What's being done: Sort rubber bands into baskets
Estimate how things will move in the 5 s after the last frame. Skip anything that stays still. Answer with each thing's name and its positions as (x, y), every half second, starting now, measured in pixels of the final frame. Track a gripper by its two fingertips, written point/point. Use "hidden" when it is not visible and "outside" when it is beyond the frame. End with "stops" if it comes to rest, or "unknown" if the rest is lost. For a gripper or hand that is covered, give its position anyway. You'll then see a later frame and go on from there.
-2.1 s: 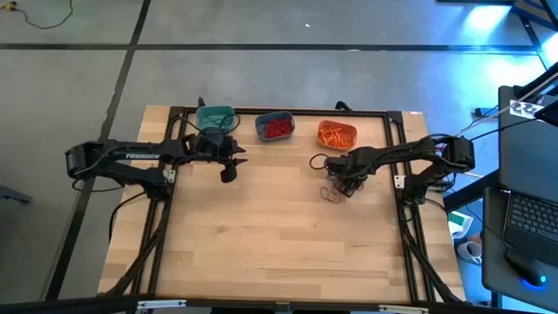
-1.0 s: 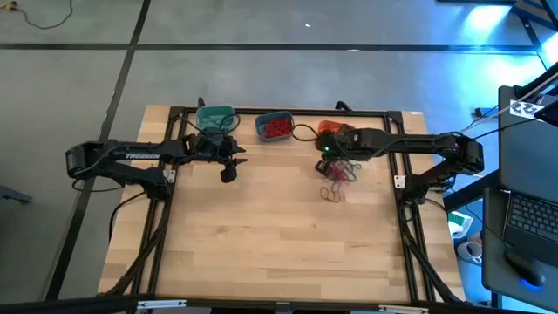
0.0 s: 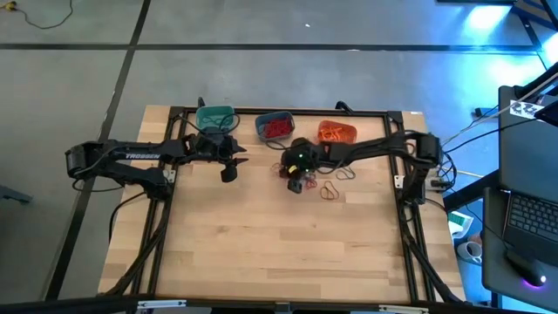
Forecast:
red rubber band: (279, 170) (278, 175) (277, 176) (277, 176) hidden (276, 151) (278, 129) stops
robot's right gripper: (279, 176)/(280, 173) (285, 186)/(286, 175) (279, 189)/(279, 179) (276, 180)/(276, 180) (281, 149)/(281, 149) (274, 119)/(274, 118) (282, 101)/(282, 100) (281, 120)/(285, 113) (290, 172)/(292, 160) (294, 186)/(294, 174) (292, 174)/(292, 169)

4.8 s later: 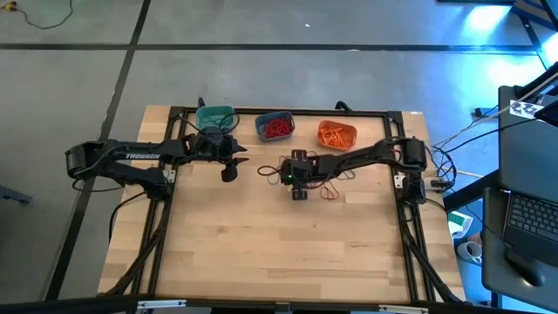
red rubber band: hidden (289, 166) (285, 163) (281, 157) (276, 141) (273, 140) hidden (269, 136) (271, 134) (272, 131) (274, 128)
green rubber band: (277, 173) (277, 173) (277, 172) (276, 169) (275, 152) (276, 146) (278, 161) (282, 167) stops
robot's right gripper: (290, 178)/(290, 170) (292, 178)/(292, 178) (289, 181)/(289, 180) (272, 143)/(272, 143) (274, 112)/(274, 112) (266, 118)/(266, 117) (267, 128)/(267, 127) (269, 132)/(269, 132) (272, 111)/(272, 110) (274, 117)/(274, 116) (286, 135)/(290, 124)

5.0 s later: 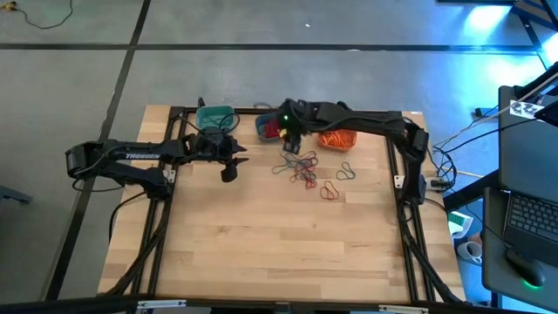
red rubber band: (310, 180) hidden hidden hidden hidden hidden (282, 153) (278, 130) (279, 127) stops
robot's left gripper: (246, 152)/(247, 160) (246, 152)/(247, 160) (246, 152)/(248, 160) (246, 152)/(248, 160) (246, 152)/(248, 160) (246, 152)/(248, 160) (246, 152)/(248, 160) (246, 151)/(248, 159) (246, 151)/(248, 159) (246, 152)/(248, 160) (256, 163)/(256, 172)
robot's right gripper: (286, 135)/(290, 124) (306, 181)/(308, 170) (307, 190)/(309, 182) (308, 191)/(308, 190) (302, 196)/(302, 195) (289, 183)/(289, 182) (273, 139)/(273, 138) (273, 108)/(273, 107) (277, 119)/(279, 113) (292, 155)/(294, 145) (306, 182)/(307, 173)

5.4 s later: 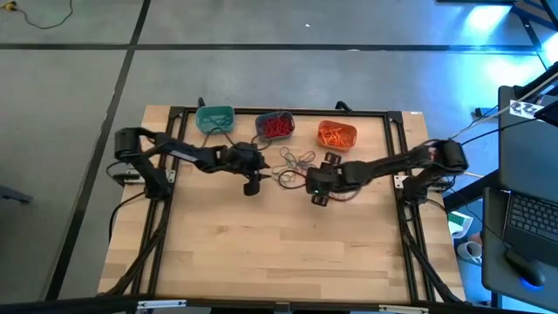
robot's left gripper: (269, 169)/(269, 177) (277, 172)/(277, 180) (276, 178)/(276, 178) (268, 172)/(268, 172) (242, 154)/(242, 154) (219, 120)/(219, 120) (209, 105)/(209, 105) (203, 100)/(203, 100) (207, 107)/(207, 107) (214, 113)/(214, 113) (209, 111)/(215, 116)
robot's right gripper: (315, 182)/(318, 173) (307, 187)/(311, 177) stops

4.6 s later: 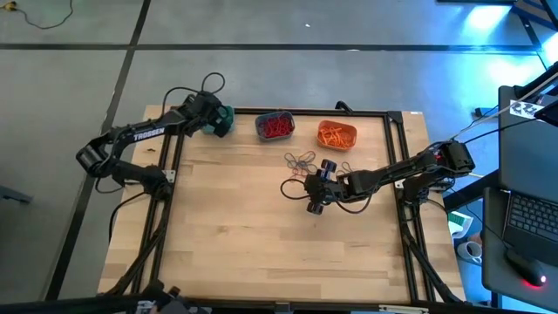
green rubber band: (306, 165) (306, 165) (306, 165) (306, 165) (306, 165) (306, 165) (306, 165) (306, 165) (305, 164) (288, 158) (269, 150)
red rubber band: (306, 158) (306, 158) (306, 158) (306, 158) (306, 158) (306, 158) (306, 158) (306, 158) (306, 158) (300, 156) (295, 155)
robot's left gripper: (214, 112)/(214, 112) (209, 107)/(215, 113) (236, 132)/(239, 138) (255, 156)/(257, 164) (265, 158)/(267, 167) (279, 154)/(280, 164) (288, 154)/(288, 162) (289, 157)/(289, 164) (287, 159)/(287, 159) (280, 156)/(280, 156) (261, 136)/(261, 136)

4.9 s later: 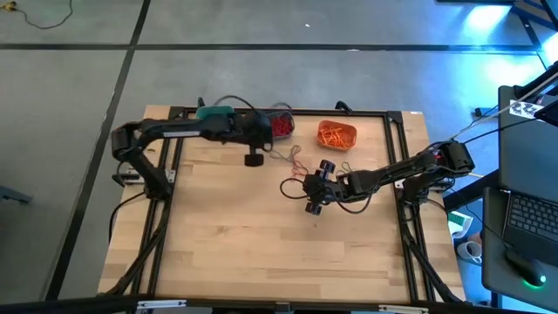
green rubber band: (274, 153) (250, 140) (226, 127) (216, 122) (216, 122) hidden (216, 122) (216, 122) hidden hidden hidden
robot's left gripper: (266, 141)/(266, 141) (239, 116)/(239, 116) (210, 105)/(210, 105) (211, 110)/(213, 112) (219, 110)/(224, 116) (245, 130)/(247, 137) (273, 154)/(273, 162) (275, 154)/(275, 161) (272, 150)/(272, 151) (255, 128)/(255, 128) (214, 104)/(215, 105)

